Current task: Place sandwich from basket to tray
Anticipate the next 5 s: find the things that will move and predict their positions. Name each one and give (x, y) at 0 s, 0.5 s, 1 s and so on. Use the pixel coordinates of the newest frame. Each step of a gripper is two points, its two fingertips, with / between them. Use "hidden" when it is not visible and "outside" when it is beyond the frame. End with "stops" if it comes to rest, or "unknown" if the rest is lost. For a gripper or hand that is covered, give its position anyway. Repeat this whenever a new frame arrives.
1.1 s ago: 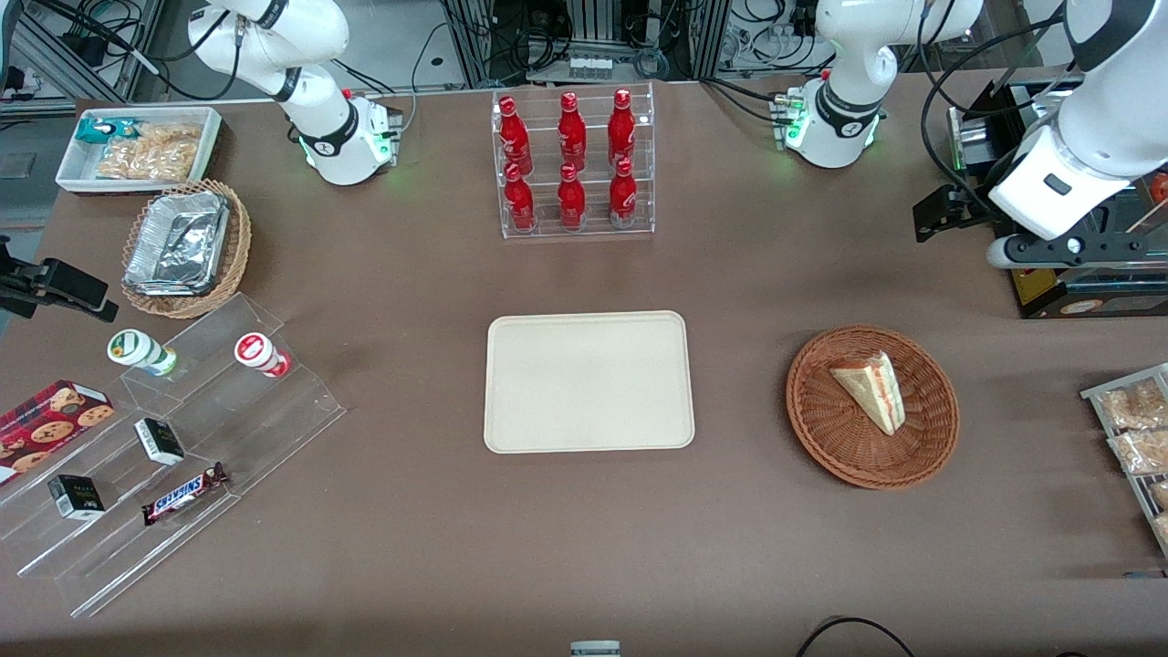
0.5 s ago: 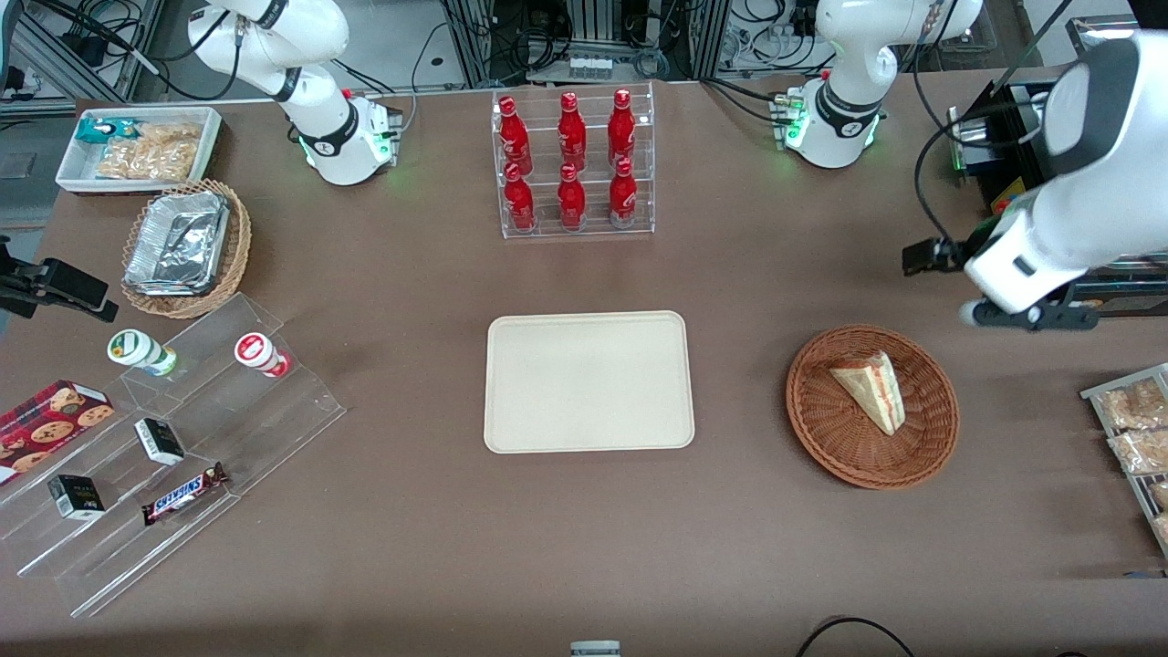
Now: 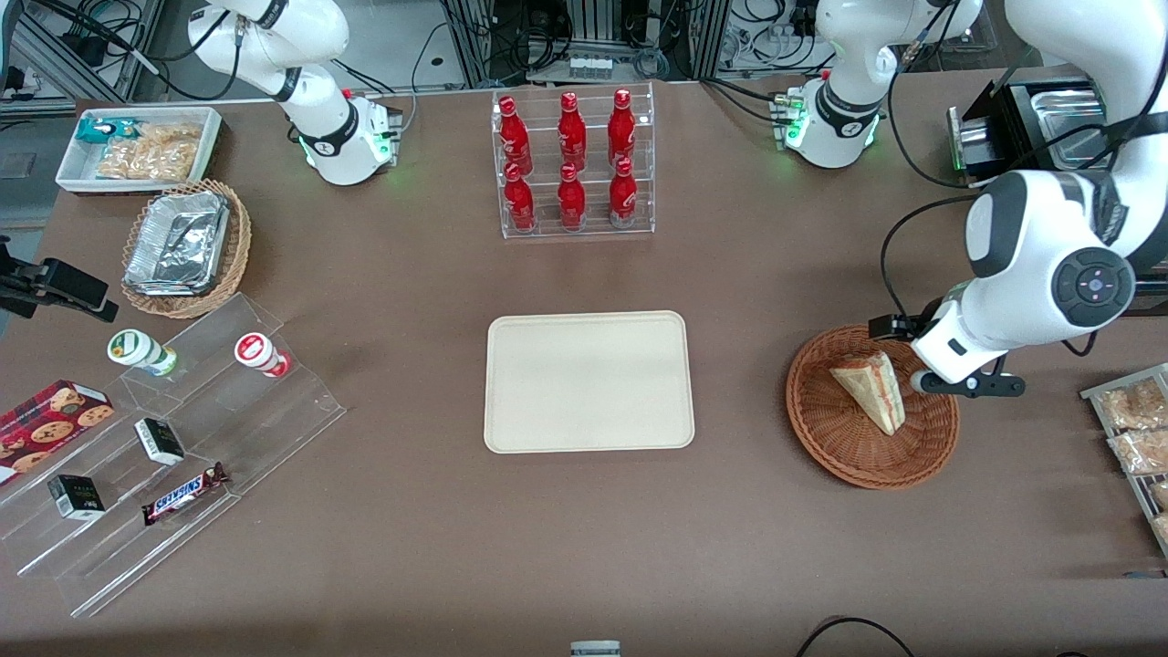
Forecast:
triangular sandwich: (874, 391) (874, 391) (874, 391) (874, 387) (874, 380) (859, 374) (772, 374) (683, 372) (616, 371) (591, 378) (591, 378)
gripper: (878, 335)/(937, 336) (868, 359)/(919, 349) (866, 386)/(904, 358) (857, 392)/(888, 362) (862, 385)/(875, 372) (865, 358)/(874, 353) (764, 353)/(772, 351) (674, 343)/(682, 341) (603, 345)/(611, 343) (588, 353)/(595, 351) (572, 367)/(609, 360)

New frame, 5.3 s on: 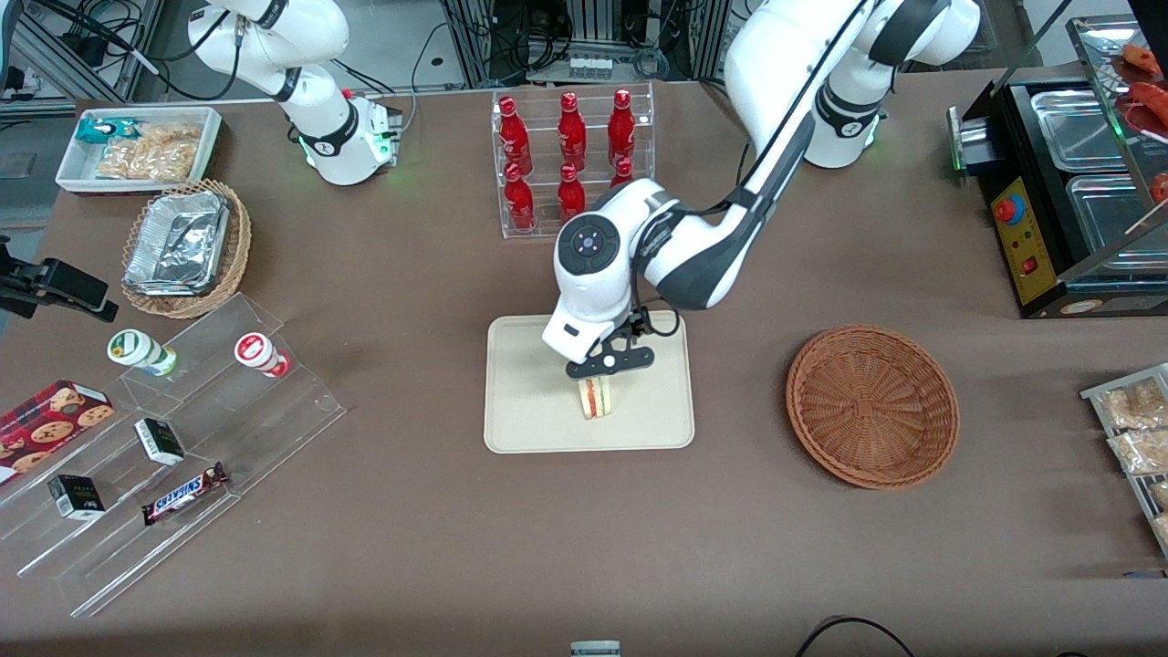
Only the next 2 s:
gripper: (580, 351)/(631, 341) (658, 350)/(712, 332) (759, 349)/(817, 334) (829, 318)/(892, 311) (913, 275)/(982, 276)

